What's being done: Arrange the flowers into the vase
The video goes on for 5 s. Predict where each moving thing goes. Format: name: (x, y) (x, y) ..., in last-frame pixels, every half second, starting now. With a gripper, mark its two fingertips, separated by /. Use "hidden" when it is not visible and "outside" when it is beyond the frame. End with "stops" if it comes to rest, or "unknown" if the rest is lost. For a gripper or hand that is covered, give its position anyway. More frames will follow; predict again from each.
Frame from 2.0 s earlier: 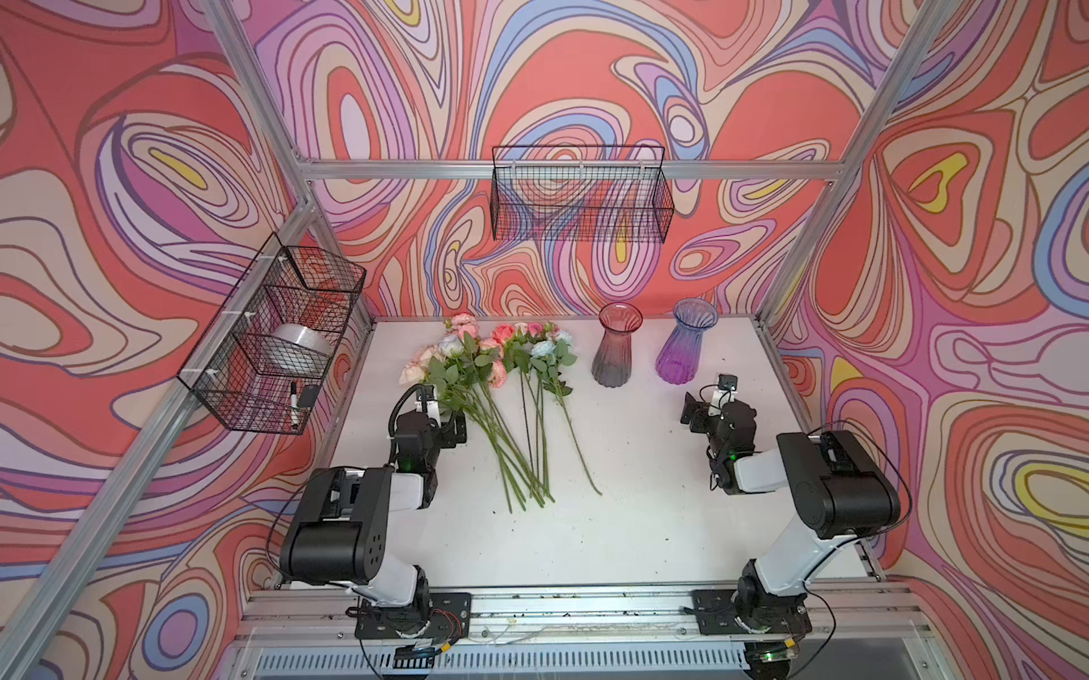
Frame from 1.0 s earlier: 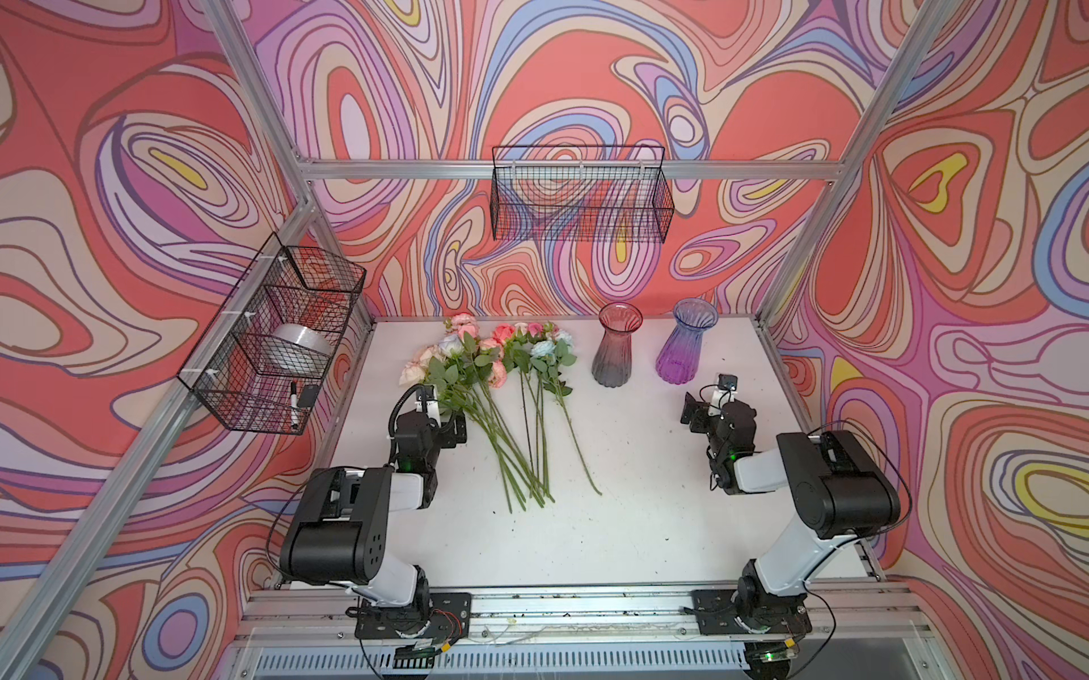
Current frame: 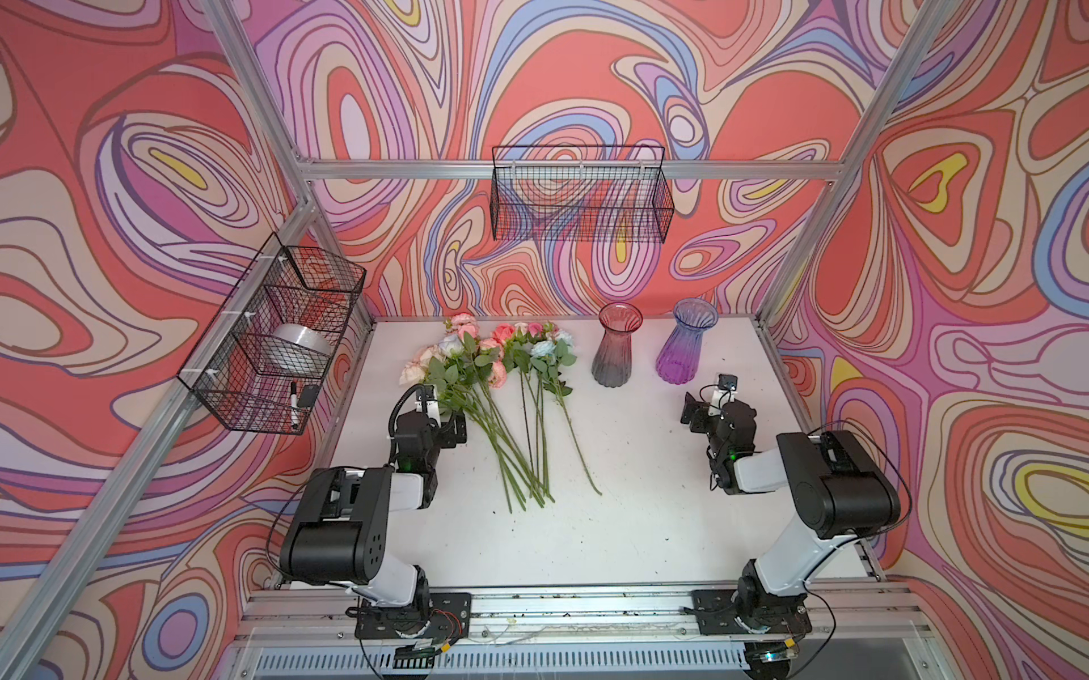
purple glass vase: (684, 343) (684, 343) (684, 343) (684, 343) (684, 343) (684, 343) (684, 342) (684, 341) (675, 359) (660, 389) (648, 416)
robot's left gripper: (420, 410)/(461, 410) (420, 410)/(461, 410) (369, 340)/(418, 324) (385, 334)/(421, 310) (478, 352)/(500, 339) (493, 366)/(512, 354) (495, 366)/(513, 354) (496, 367)/(514, 355) (496, 367)/(514, 355) (499, 367)/(516, 356) (515, 371)/(533, 361)
robot's right gripper: (687, 395)/(725, 398) (688, 394)/(727, 398) (728, 300)/(769, 319) (713, 280)/(739, 294) (707, 294)/(730, 306) (707, 304)/(726, 315) (700, 320)/(713, 329) (700, 325)/(703, 328) (701, 335)/(704, 337) (694, 356)/(697, 357) (666, 403)/(669, 404)

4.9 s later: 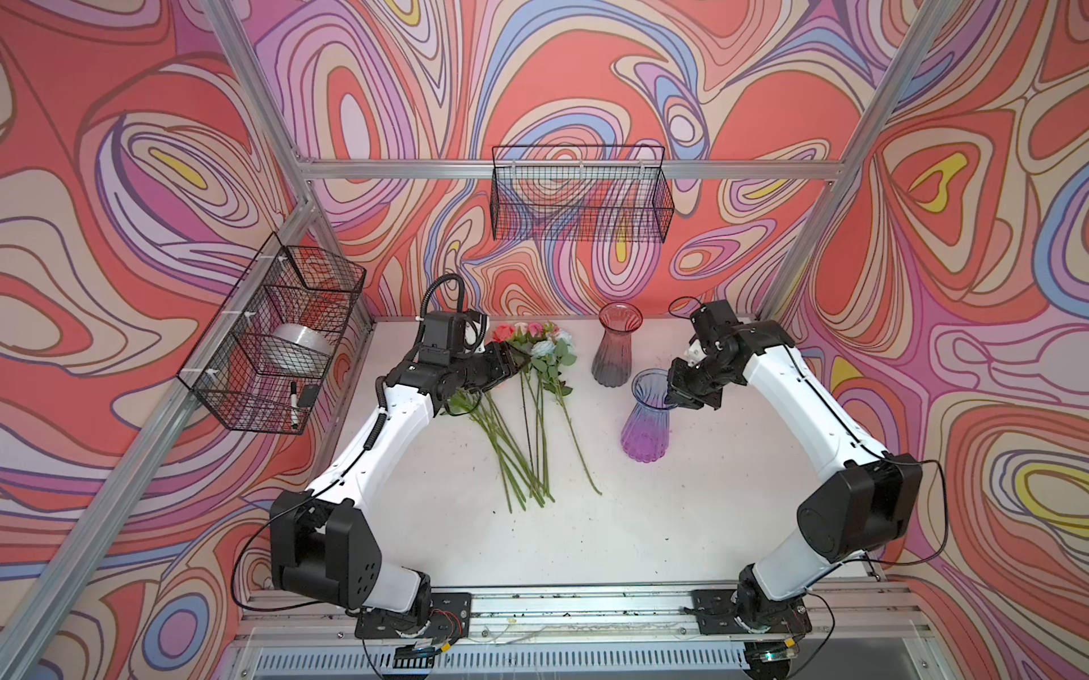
light blue flower stem: (561, 391) (561, 391) (561, 391) (562, 391) (570, 388) (544, 367) (493, 314) (550, 300) (590, 294) (584, 285) (593, 276)
robot's left gripper: (512, 370)/(530, 360) (542, 396)/(562, 388) (565, 426)/(585, 425) (563, 434)/(578, 433) (576, 426)/(577, 426) (556, 408)/(557, 408) (504, 406)/(505, 406) (568, 351)/(569, 352) (571, 375)/(573, 375) (576, 377)/(577, 377) (557, 368)/(580, 374)
robot's right gripper: (667, 401)/(670, 402) (662, 402)/(666, 404) (672, 380)/(689, 385) (692, 371)/(712, 375) (696, 369)/(714, 373) (690, 362)/(708, 366) (674, 343)/(691, 347) (647, 321)/(657, 323) (575, 343)/(585, 341) (564, 341)/(565, 340) (571, 332)/(572, 332)

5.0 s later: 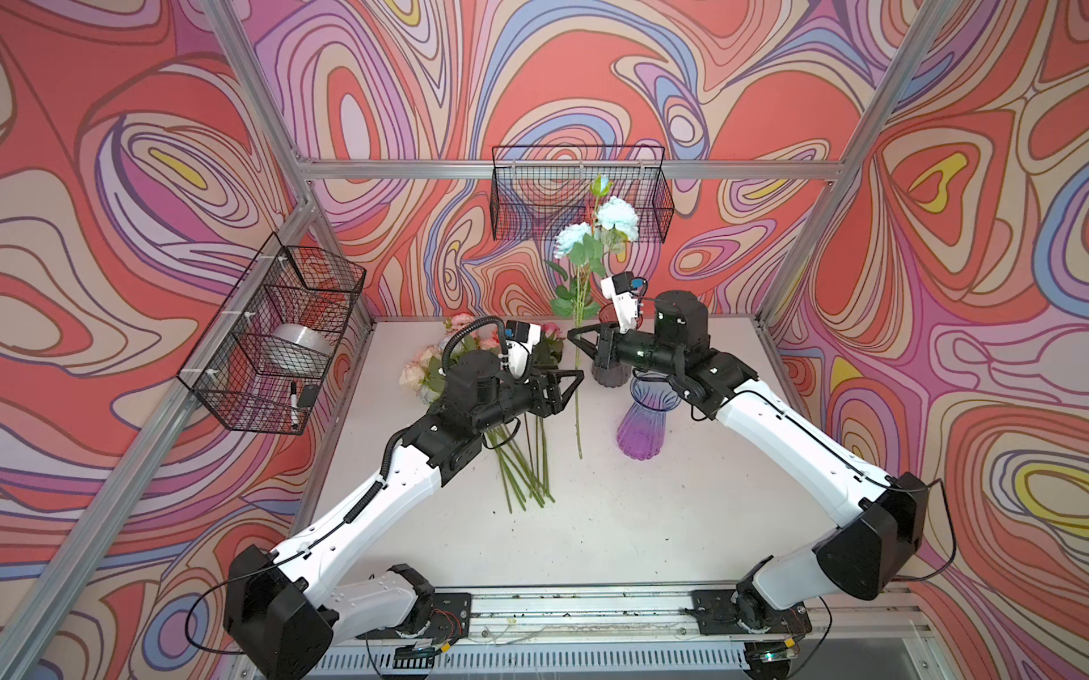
light blue flower stem: (589, 279) (647, 235) (713, 220) (701, 266) (689, 302) (667, 319) (651, 326) stops
robot's left gripper: (559, 369)/(582, 375) (503, 362)/(533, 359) (497, 364)/(527, 359) (497, 365)/(527, 360) (499, 368)/(529, 362) (501, 370)/(531, 365) (503, 372)/(533, 367) (506, 375)/(536, 370) (515, 380)/(543, 377) (528, 395)/(542, 394) (534, 410)/(547, 409)
robot's right gripper: (569, 334)/(571, 333) (618, 293)/(619, 293) (695, 267)/(697, 267) (677, 308)/(679, 308) (658, 347)/(660, 348) (650, 363)/(661, 365) (649, 370)/(668, 372) (656, 370)/(674, 372) (679, 378)/(690, 378) (691, 393)/(693, 393) (688, 396)/(689, 396)

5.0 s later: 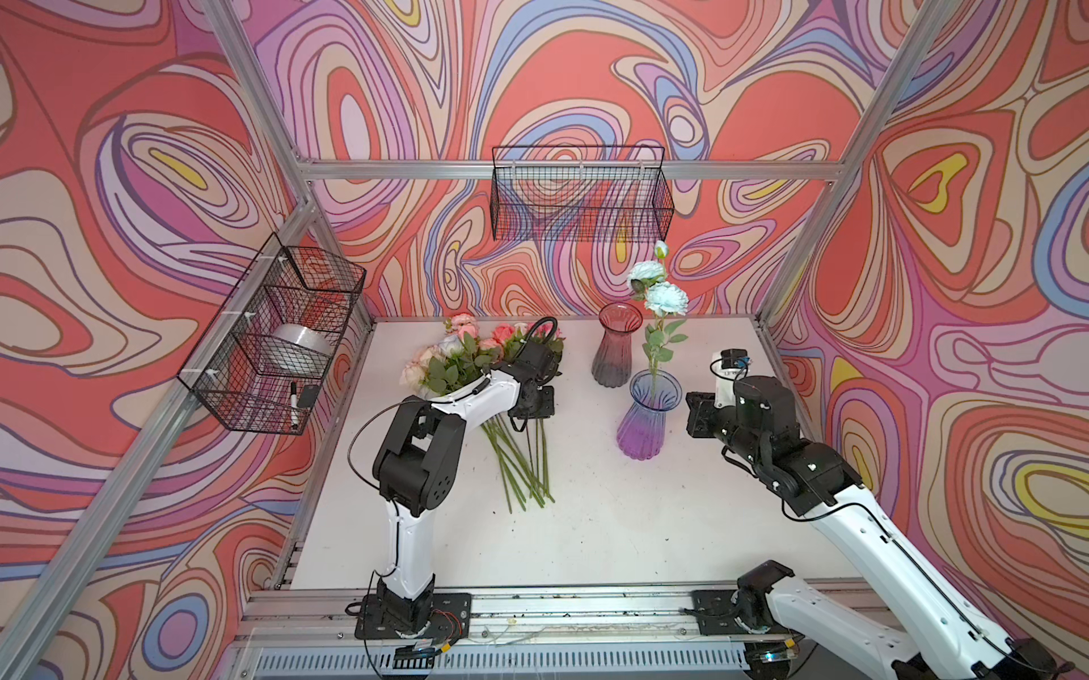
large coral rose: (519, 391) (531, 388) (528, 370) (536, 344) (576, 316) (587, 310) (585, 306) (587, 306) (598, 296) (672, 247) (703, 247)
robot's left gripper: (534, 410)/(547, 410) (538, 415)/(539, 415) (539, 397)/(540, 397) (545, 384)/(546, 384) (577, 391)/(579, 392) (585, 391)/(586, 391) (585, 388)/(586, 389) (585, 388)/(586, 389) (563, 377)/(588, 389) (524, 364)/(555, 371) (524, 366)/(555, 372)
robot's right gripper: (688, 395)/(689, 395) (688, 395)/(690, 395) (688, 395)/(689, 395) (680, 386)/(688, 387) (667, 375)/(677, 374) (606, 361)/(614, 357) (586, 359)/(592, 356) (581, 357)/(582, 357) (590, 351)/(590, 351) (647, 311)/(647, 311) (695, 302)/(695, 302)

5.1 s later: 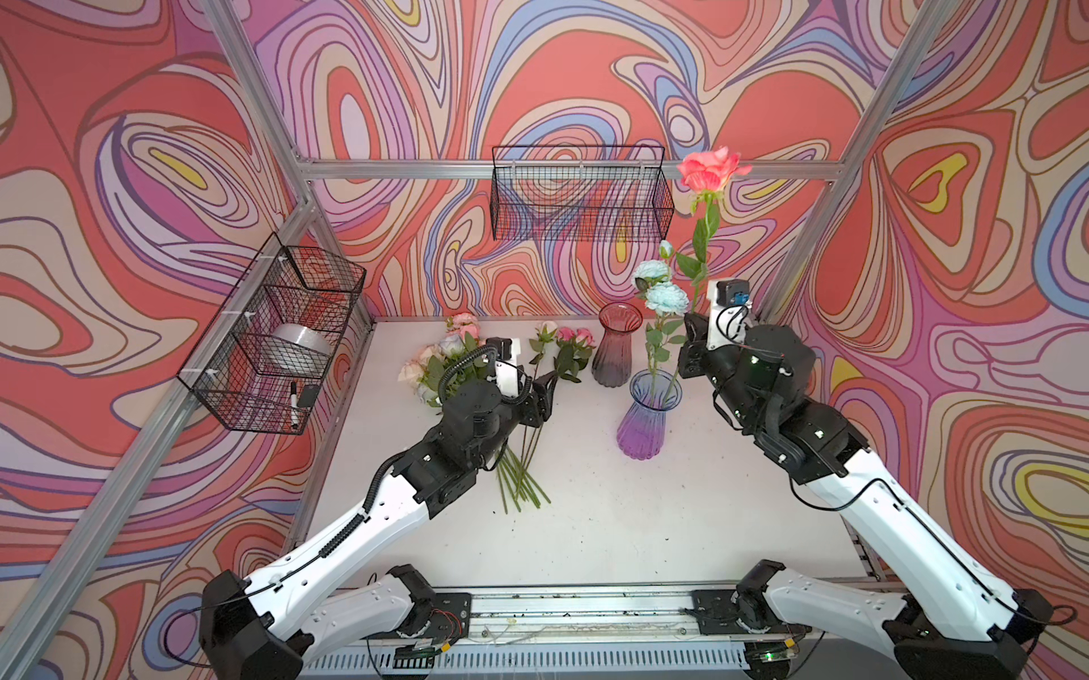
large coral rose: (696, 263) (702, 338) (721, 355) (732, 343) stops
white rose: (528, 391) (528, 391) (528, 391) (528, 391) (528, 391) (528, 391) (528, 391) (528, 391) (536, 371) (560, 326) (592, 304)
robot's left gripper: (525, 368)/(556, 374) (527, 370)/(558, 376) (529, 372)/(559, 377) (530, 373)/(561, 379) (534, 377)/(557, 379) (514, 414)/(534, 416) (493, 406)/(508, 404) (520, 411)/(534, 412) (523, 408)/(524, 408) (563, 392)/(565, 392) (567, 386)/(568, 387)
robot's right gripper: (687, 316)/(688, 316) (682, 355)/(688, 355) (674, 348)/(692, 349) (662, 340)/(685, 339) (636, 346)/(647, 344) (624, 356)/(637, 353) (621, 360)/(633, 357) (618, 360)/(630, 357) (621, 359)/(633, 356) (622, 345)/(638, 342) (584, 333)/(596, 328)

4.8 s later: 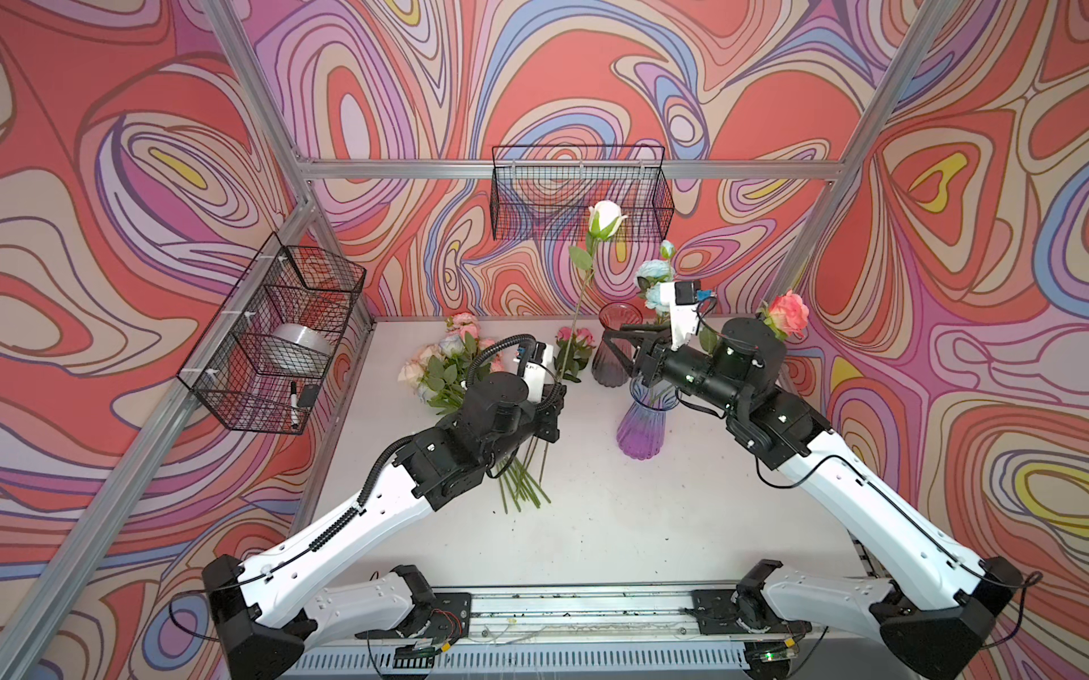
white rose: (575, 316) (626, 281) (677, 245) (720, 228) (683, 265) (646, 301) (609, 338) stops
small deep pink rose: (550, 391) (550, 391) (550, 391) (550, 391) (550, 391) (550, 391) (550, 391) (550, 391) (550, 391) (533, 330) (534, 320)
robot's left gripper: (563, 389)/(564, 389) (567, 387)/(568, 387) (538, 375)/(575, 387) (526, 370)/(565, 380) (527, 371)/(566, 381) (529, 373)/(564, 382) (536, 396)/(551, 400) (540, 426)/(553, 430) (543, 428)/(545, 428) (531, 374)/(532, 374) (547, 392)/(549, 392)
robot's right gripper: (604, 334)/(619, 328) (568, 335)/(569, 335) (606, 317)/(606, 317) (688, 281)/(688, 281) (665, 338)/(675, 337) (683, 333)/(695, 333) (686, 339)/(697, 338) (682, 352)/(694, 350) (683, 352)/(695, 351) (680, 346)/(692, 345) (639, 337)/(655, 331)

